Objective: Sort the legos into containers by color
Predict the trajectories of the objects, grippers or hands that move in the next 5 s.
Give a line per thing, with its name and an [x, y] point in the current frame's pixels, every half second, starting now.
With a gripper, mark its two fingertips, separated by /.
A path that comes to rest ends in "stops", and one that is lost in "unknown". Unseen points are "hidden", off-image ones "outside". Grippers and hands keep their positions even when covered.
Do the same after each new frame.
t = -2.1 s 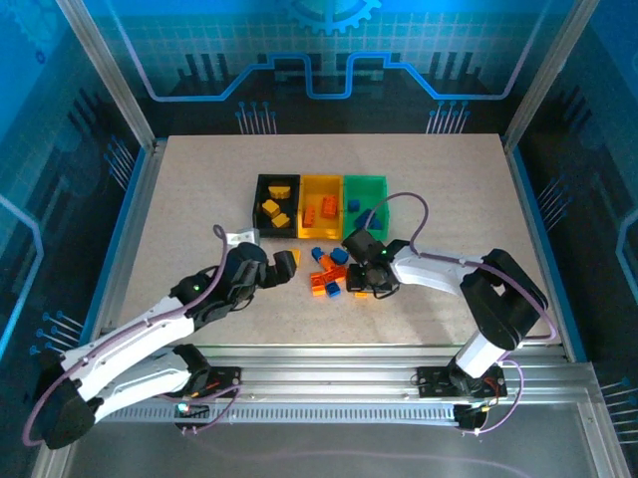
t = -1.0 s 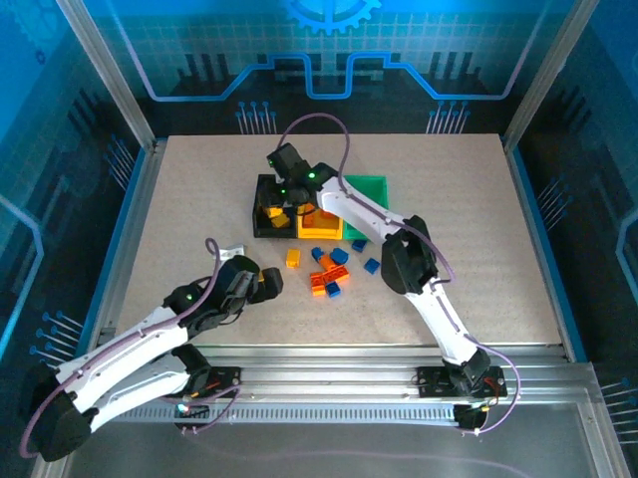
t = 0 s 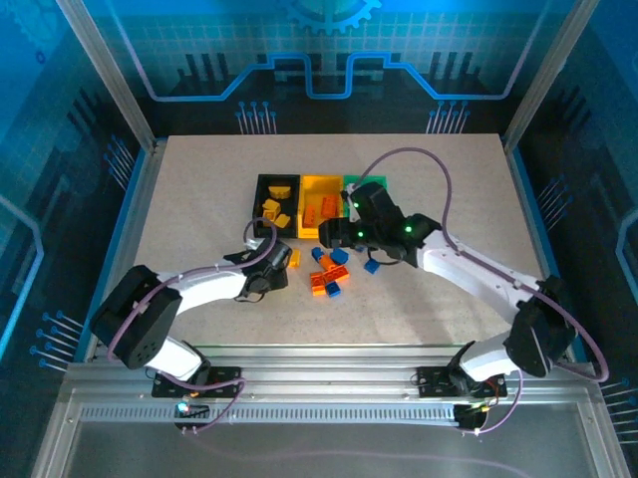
yellow lego brick: hidden hidden [270, 282] hidden [286, 204] stops
blue lego brick: [372, 266] [372, 266] [372, 266] [372, 266] hidden hidden hidden hidden hidden [356, 214] [356, 214]
robot's left gripper: [262, 271]/[279, 269] [260, 266]/[279, 264] [263, 254]/[274, 253] [270, 190]/[280, 187] [272, 189]/[307, 181] [271, 254]/[305, 250] [258, 265]/[292, 258] [258, 270]/[292, 264] [264, 275]/[295, 270] [305, 279]/[325, 280] [282, 284]/[300, 284]
robot's right gripper: [324, 224]/[347, 223] [334, 232]/[357, 232] [344, 230]/[367, 232] [355, 238]/[379, 241] [368, 259]/[394, 264] [363, 254]/[385, 259] [373, 250]/[385, 252] [359, 194]/[373, 198] [353, 205]/[379, 209] [363, 245]/[388, 249] [363, 242]/[388, 246]

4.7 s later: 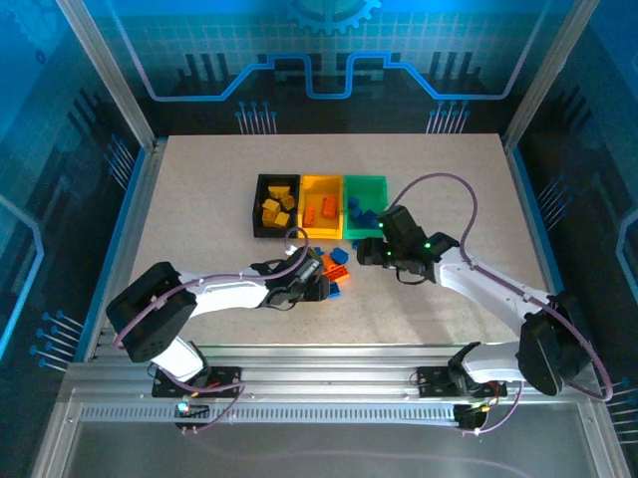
blue lego brick: [333, 290] [333, 290] [333, 291] [333, 291] [333, 291] hidden [333, 292] hidden [372, 213] hidden [373, 213]
robot's left gripper: [308, 280]/[325, 281] [280, 281]/[307, 282] [297, 272]/[319, 278] [303, 271]/[313, 274] [315, 197]/[326, 197] [311, 188]/[340, 187] [279, 217]/[315, 214] [252, 266]/[286, 259] [262, 270]/[294, 264] [286, 271]/[318, 272] [326, 267]/[352, 272]
robot's right gripper: [364, 245]/[389, 248] [362, 242]/[387, 245] [364, 238]/[388, 242] [365, 239]/[390, 244] [366, 247]/[391, 252] [340, 276]/[366, 274] [320, 280]/[342, 277] [328, 272]/[339, 271] [356, 193]/[370, 196] [355, 190]/[378, 195] [377, 221]/[402, 227]

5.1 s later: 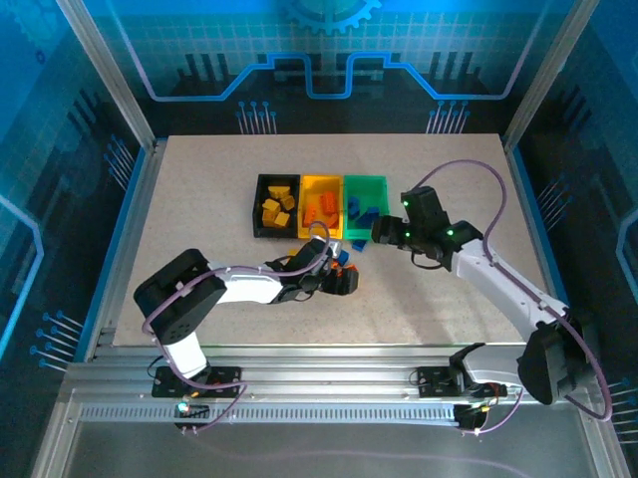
long orange lego brick: [342, 273] [358, 272] hidden hidden [318, 215] hidden hidden [317, 212] stops
robot's left gripper: [334, 268]/[358, 274] [347, 265]/[374, 275] [362, 265]/[376, 273] [339, 245]/[349, 248] [318, 190]/[332, 190] [303, 190]/[338, 189] [257, 250]/[291, 248] [240, 260]/[273, 255] [237, 263]/[271, 257] [237, 266]/[271, 260] [239, 271]/[273, 266]
robot's right gripper: [380, 222]/[404, 229] [386, 228]/[410, 235] [399, 226]/[423, 235] [398, 228]/[422, 237] [396, 232]/[419, 242] [354, 261]/[375, 261] [305, 249]/[326, 243] [313, 258]/[329, 252] [316, 271]/[330, 265] [319, 245]/[329, 242] [316, 191]/[328, 190]

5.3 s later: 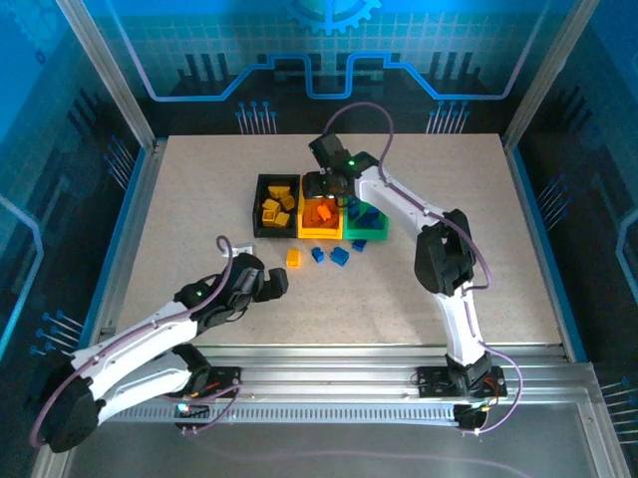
yellow lego brick: [293, 258] hidden hidden hidden [287, 209] stops
blue lego brick: [339, 256] [339, 256] [339, 256] [339, 256] [339, 256] hidden [345, 262] hidden hidden [367, 219] [369, 217]
robot's left gripper: [246, 273]/[280, 269] [273, 258]/[302, 258] [287, 252]/[301, 253] [270, 202]/[281, 201] [266, 195]/[298, 186] [271, 233]/[304, 228] [256, 257]/[287, 248] [276, 253]/[308, 246] [288, 257]/[320, 252] [298, 253]/[326, 249] [310, 246]/[329, 244]
robot's right gripper: [311, 183]/[334, 183] [331, 207]/[356, 208] [344, 225]/[368, 227] [354, 243]/[379, 245] [350, 255]/[375, 256] [334, 247]/[358, 252] [335, 245]/[353, 253] [358, 244]/[370, 248] [360, 192]/[373, 195] [362, 195]/[385, 201] [377, 215]/[401, 222]

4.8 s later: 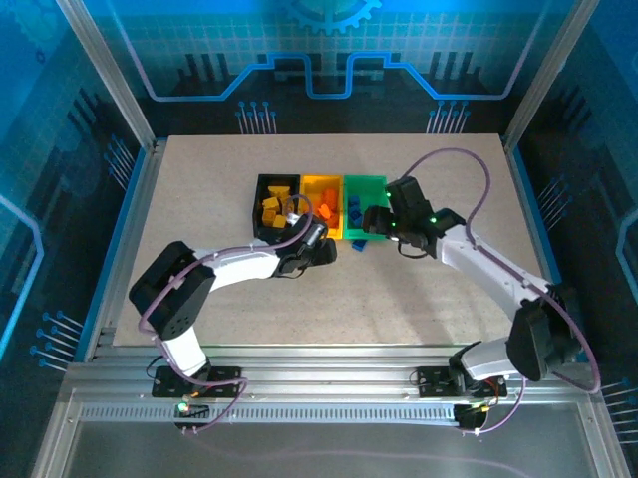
blue lego brick: [359, 244] [359, 244] [359, 244] [359, 244] [359, 244] hidden hidden hidden [375, 227] [400, 267] [409, 271]
robot's left gripper: [307, 246]/[330, 243] [315, 246]/[322, 246] [344, 209]/[352, 209] [362, 182]/[379, 182] [335, 190]/[371, 191] [288, 252]/[321, 251] [284, 257]/[316, 253] [283, 259]/[316, 255] [281, 263]/[313, 258] [269, 263]/[303, 257] [265, 260]/[299, 254]
robot's right gripper: [371, 213]/[395, 220] [381, 221]/[405, 228] [386, 241]/[409, 248] [386, 257]/[410, 264] [367, 254]/[391, 261] [351, 241]/[375, 249] [356, 239]/[371, 244] [369, 252]/[379, 255] [365, 216]/[378, 219] [357, 187]/[376, 192] [388, 243]/[414, 254]

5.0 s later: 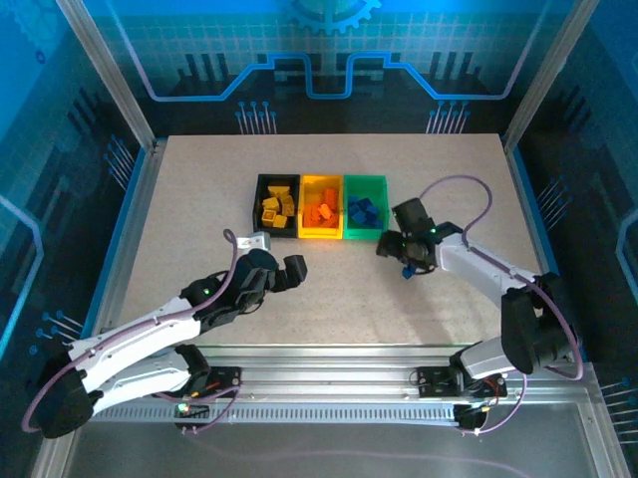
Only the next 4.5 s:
blue lego brick: [409, 271] hidden hidden hidden hidden [356, 196] stops
robot's left gripper: [265, 260]/[299, 254] [264, 262]/[297, 256] [264, 262]/[297, 255] [263, 263]/[296, 256] [261, 263]/[293, 256] [243, 233]/[279, 226] [183, 217]/[218, 205] [194, 222]/[229, 217] stops
robot's right gripper: [387, 242]/[413, 252] [402, 266]/[424, 276] [407, 254]/[417, 258] [362, 198]/[373, 200] [349, 186]/[374, 190] [373, 186]/[409, 194] [400, 207]/[434, 219] [418, 214]/[454, 221] [427, 225]/[462, 228] [422, 222]/[457, 224]

